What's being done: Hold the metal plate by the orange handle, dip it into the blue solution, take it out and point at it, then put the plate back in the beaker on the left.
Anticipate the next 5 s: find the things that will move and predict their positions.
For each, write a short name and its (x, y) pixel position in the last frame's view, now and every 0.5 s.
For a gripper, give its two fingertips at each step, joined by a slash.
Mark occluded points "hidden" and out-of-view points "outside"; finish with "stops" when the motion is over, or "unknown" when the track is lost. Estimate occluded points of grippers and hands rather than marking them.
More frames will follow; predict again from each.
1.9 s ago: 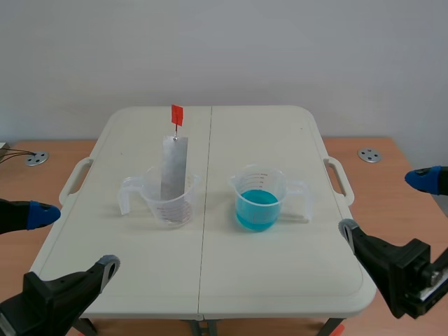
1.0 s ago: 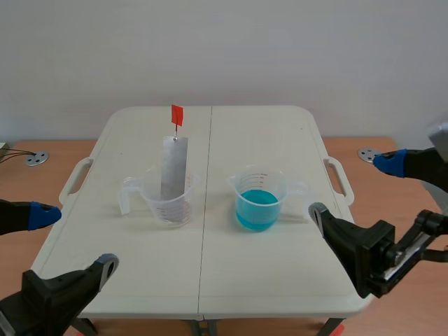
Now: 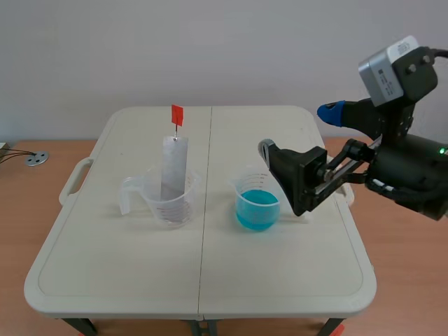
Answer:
metal plate with orange handle: (174, 170) (174, 170) (174, 170) (174, 170) (174, 170) (174, 170) (174, 170) (175, 170) (167, 170) (161, 170) (159, 140)
robot's right gripper: (273, 144)/(328, 115) (240, 132)/(292, 111) (216, 126)/(263, 109) (185, 107)/(231, 91) (161, 118)/(206, 102) (150, 119)/(191, 103) (168, 119)/(185, 112) (176, 116)/(178, 115) (162, 115)/(163, 115) (151, 118)/(152, 118) (151, 88)/(152, 87)

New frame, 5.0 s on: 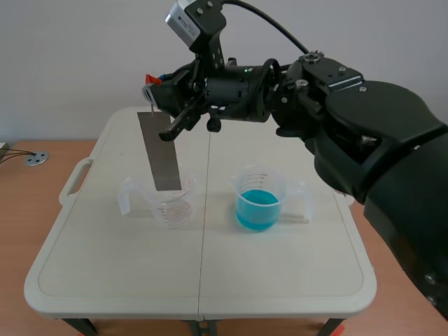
metal plate with orange handle: (159, 140) (172, 83) (242, 57) (300, 62) (288, 73) (281, 79) (281, 77) (281, 77) (279, 83) (275, 98) (272, 114)
robot's left gripper: outside outside outside (51, 223)/(51, 223) (169, 168)/(169, 168) (225, 169)/(225, 169) (238, 146)/(238, 146) (234, 150)/(234, 150) (129, 173)/(129, 173) (1, 302)/(1, 302) outside
robot's right gripper: (151, 88)/(152, 87) (160, 18)/(161, 16) outside outside (307, 2)/(308, 1) (301, 1)/outside (301, 1)/outside (301, 1)/outside (297, 3)/(299, 2) (284, 30)/(286, 29) (287, 47)/(288, 46)

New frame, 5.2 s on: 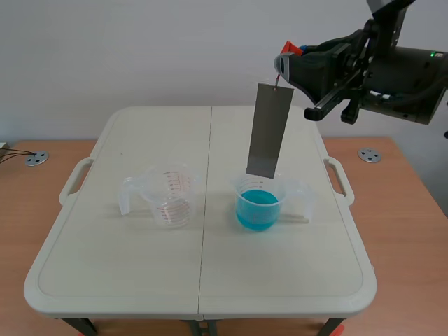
metal plate with orange handle: (270, 120) (268, 149) (266, 165) (265, 173) (265, 174) (265, 173) (266, 173) (267, 172) (264, 146) (260, 128) (260, 113)
robot's left gripper: outside outside outside outside outside outside outside outside outside outside (60, 234)/(60, 234)
robot's right gripper: (286, 60)/(287, 60) (280, 97)/(282, 96) (275, 134)/(276, 133) (277, 135)/(278, 135) (277, 135)/(278, 134) (278, 134)/(279, 134) (278, 135)/(279, 134) (280, 131)/(281, 131) (276, 95)/(277, 94) (275, 82)/(276, 81) (272, 47)/(273, 47)

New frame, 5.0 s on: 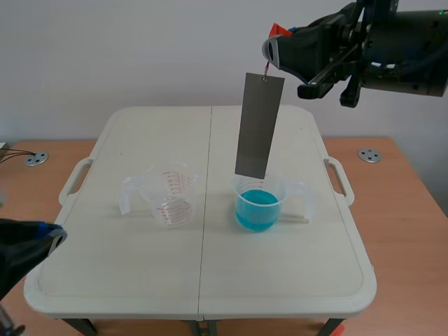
metal plate with orange handle: (260, 113) (270, 99) (272, 99) (272, 96) (272, 96) (272, 96) (272, 97) (273, 87) (266, 56) (221, 48) (185, 72)
robot's left gripper: (60, 234)/(60, 234) (161, 188)/(161, 188) (201, 167)/(201, 167) (213, 150)/(213, 150) (216, 155)/(216, 155) (190, 142)/(190, 142) (54, 210)/(54, 210) outside outside outside outside
robot's right gripper: (272, 47)/(273, 47) (287, 29)/(288, 28) (289, 28)/(290, 28) (288, 26)/(289, 25) (288, 26)/(289, 25) (288, 26)/(289, 25) (288, 27)/(289, 27) (289, 14)/(290, 14) outside outside outside

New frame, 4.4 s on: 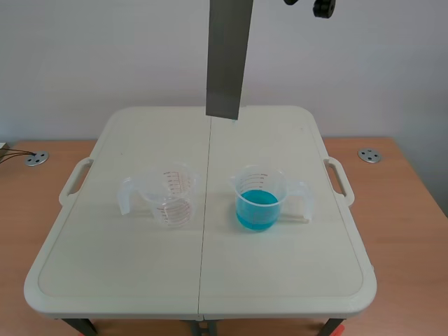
metal plate with orange handle: (228, 43) (193, 67) (157, 91) (152, 103) (154, 113) (157, 122) (163, 142) (162, 161) (163, 173) stops
robot's right gripper: outside outside (143, 18)/(145, 18) (141, 30)/(143, 30) (144, 43)/(145, 43) (149, 66)/(150, 66) (157, 90)/(158, 89) (153, 114)/(154, 113) (157, 127)/(158, 126) stops

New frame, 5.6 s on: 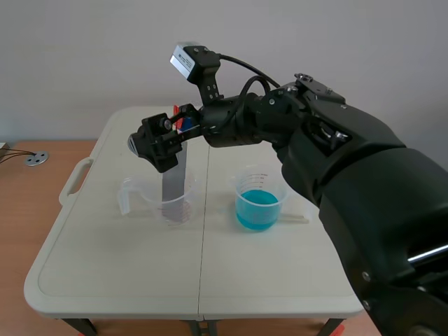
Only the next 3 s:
robot's left gripper: outside outside outside outside/(15, 276) (21, 124)/(80, 170) (94, 155)/(146, 207) (108, 167)/(157, 222)
robot's right gripper: (135, 139)/(181, 125) (176, 124)/(219, 119) (200, 106)/(246, 96) (223, 125)/(273, 98) (278, 167)/(327, 131) (330, 187)/(382, 147) (330, 192)/(383, 151)

